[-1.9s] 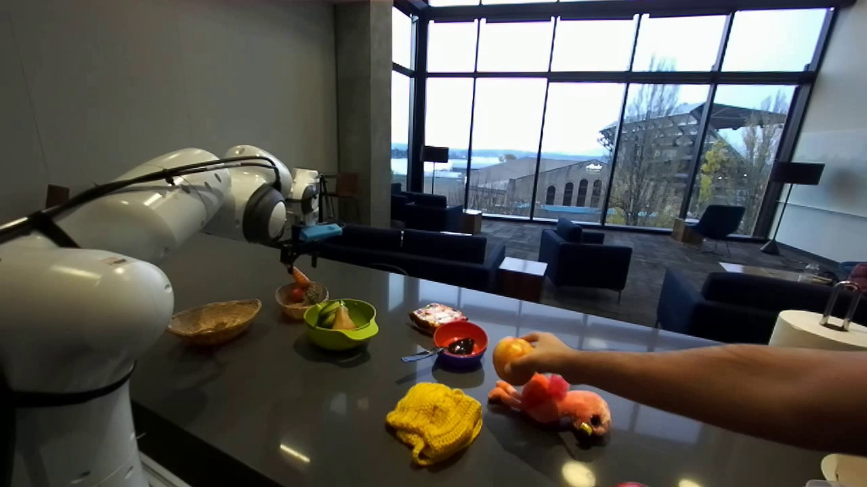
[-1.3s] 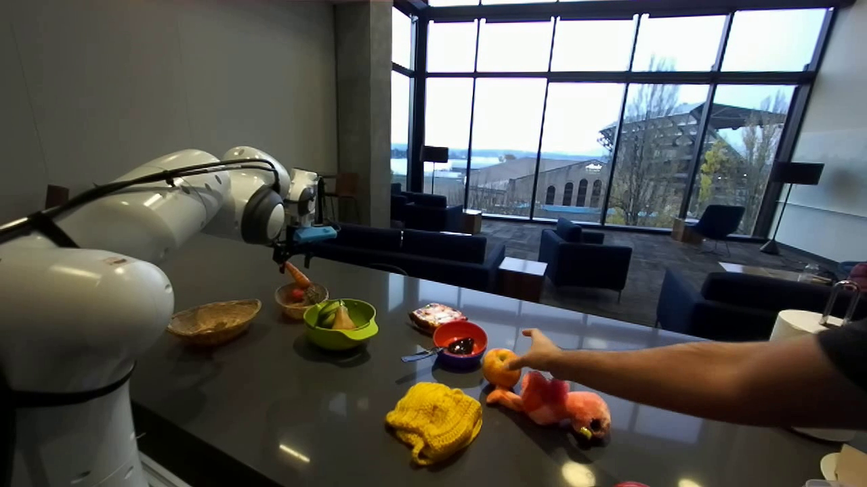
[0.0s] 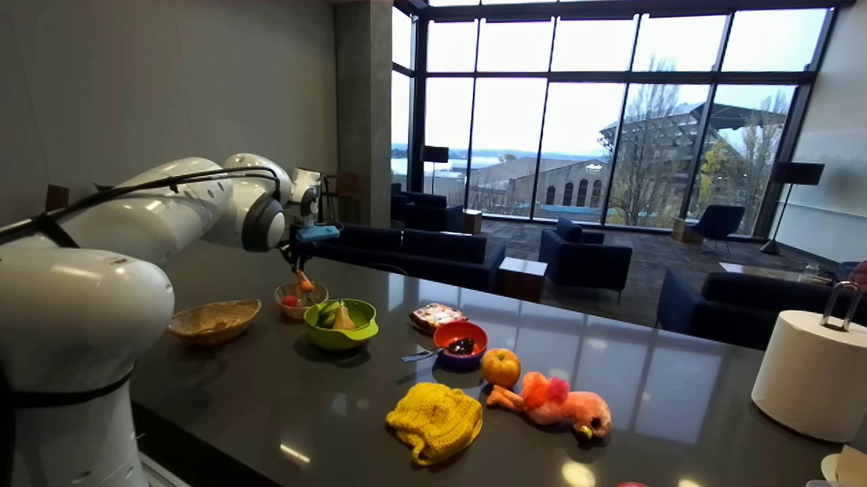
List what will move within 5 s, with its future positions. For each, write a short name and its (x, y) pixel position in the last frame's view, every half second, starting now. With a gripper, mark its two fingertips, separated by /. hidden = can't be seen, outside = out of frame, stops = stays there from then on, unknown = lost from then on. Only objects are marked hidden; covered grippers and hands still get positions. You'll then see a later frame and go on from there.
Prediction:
orange carrot: (303, 283) (310, 271) (321, 256) (335, 252) (347, 252) (351, 258) (354, 268) (347, 283) (358, 292) (366, 298) (366, 298)
robot gripper: (295, 275)/(302, 273) (301, 263)/(308, 261) (312, 248)/(318, 245) (327, 243)/(334, 241) (340, 242)/(347, 241) (345, 247)/(352, 246) (349, 257)/(356, 256) (344, 271)/(354, 270) (329, 271)/(354, 269) (314, 269)/(350, 266) (304, 268)/(339, 266)

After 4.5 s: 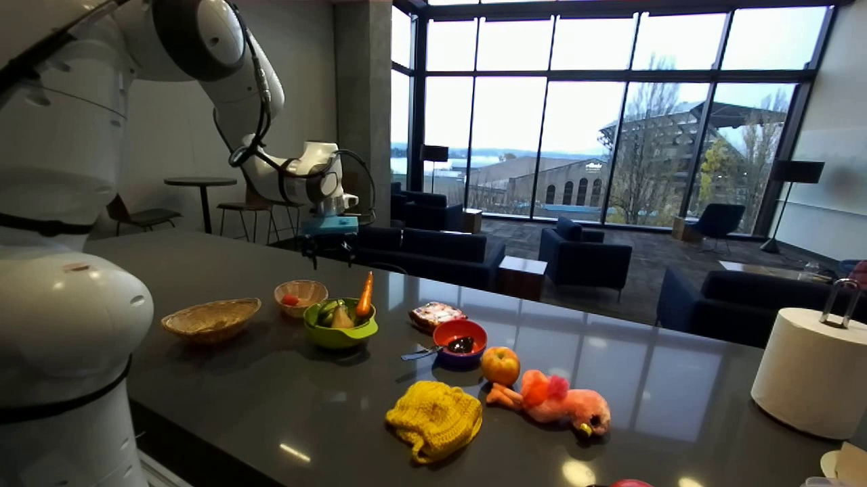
robot gripper: (314, 269)/(351, 266) (305, 268)/(340, 266) (295, 267)/(330, 265) (288, 268)/(322, 267) (285, 274)/(318, 275) (281, 279)/(311, 281) (276, 282)/(304, 285) (278, 289)/(302, 294) (278, 295)/(301, 301) (283, 297)/(297, 303) (286, 294)/(298, 300)

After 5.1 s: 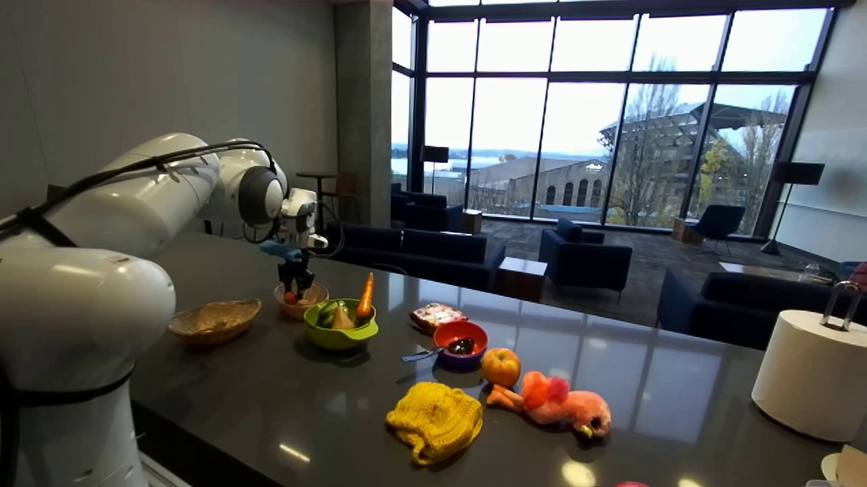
red strawberry: (291, 298) (296, 286) (302, 275) (319, 269) (332, 272) (337, 279) (341, 288) (343, 295) (352, 311) stops
robot gripper: (286, 294)/(298, 299) (291, 283)/(303, 287) (297, 271)/(310, 275) (312, 265)/(326, 269) (325, 269)/(340, 272) (330, 275)/(346, 278) (334, 284)/(350, 287) (336, 288)/(353, 291) (339, 284)/(368, 288) (354, 285)/(384, 291) (366, 285)/(393, 292)

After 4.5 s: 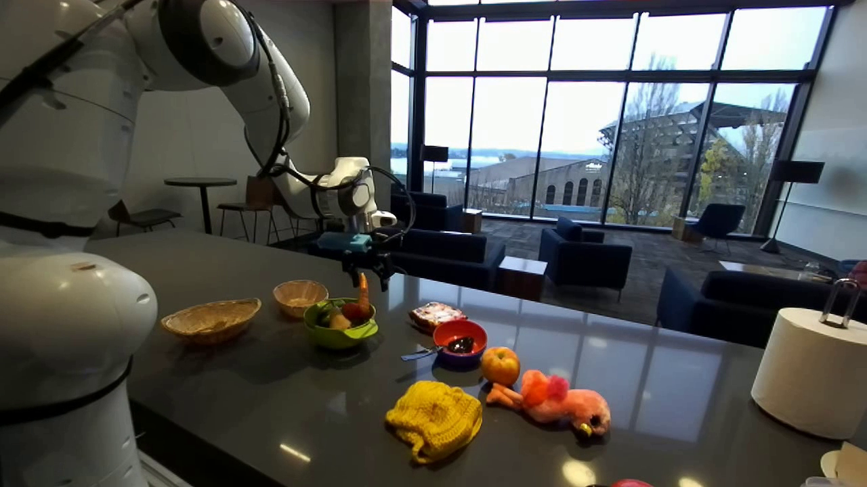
robot gripper: (355, 285)/(385, 291) (367, 285)/(394, 292) (378, 285)/(403, 293) (387, 283)/(411, 291) (400, 275)/(423, 283) (405, 272)/(428, 280) (401, 269)/(424, 277) (397, 266)/(419, 275) (396, 266)/(418, 274) (398, 266)/(420, 275) (420, 264)/(441, 273)

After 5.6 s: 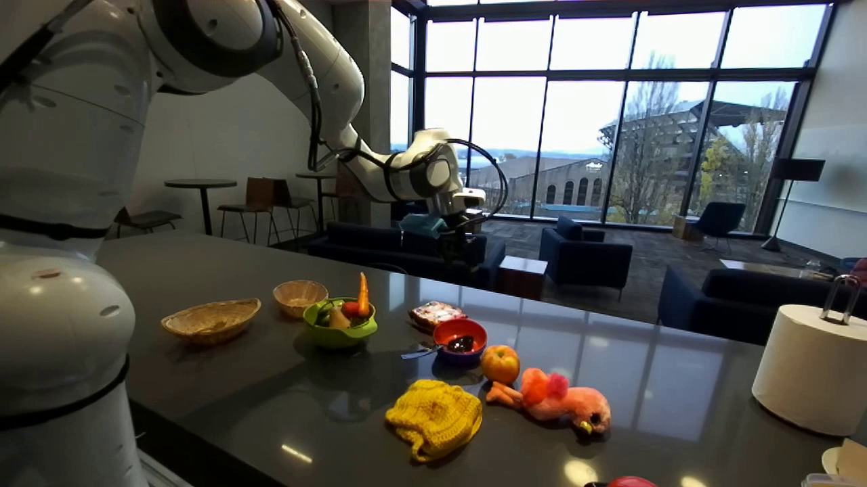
robot gripper: (450, 275)/(473, 284) (463, 287)/(487, 297) (470, 302)/(493, 314) (475, 315)/(498, 328) (475, 328)/(500, 343) (475, 339)/(502, 355) (475, 341)/(503, 357) (475, 344)/(505, 358) (477, 347)/(508, 360) stops

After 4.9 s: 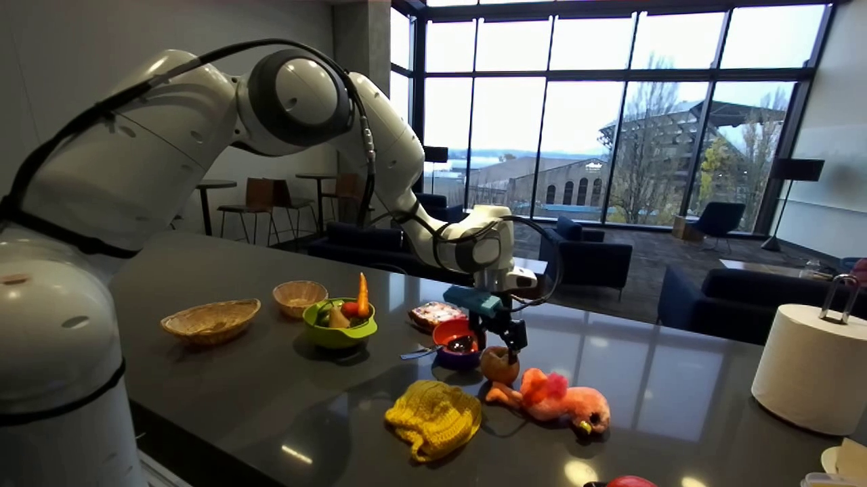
yellow-orange apple: (500, 368) (501, 366) (502, 365) (503, 365) (503, 365) (495, 359) (490, 348) (485, 333) (469, 321) (449, 313) (429, 310)
robot gripper: (481, 350)/(512, 364) (483, 351)/(515, 364) (485, 352)/(516, 365) (486, 352)/(517, 365) (486, 352)/(518, 365) (479, 346)/(510, 359) (475, 335)/(505, 348) (470, 321)/(500, 332) (454, 311)/(484, 319) (432, 304)/(462, 310) (413, 300)/(444, 304)

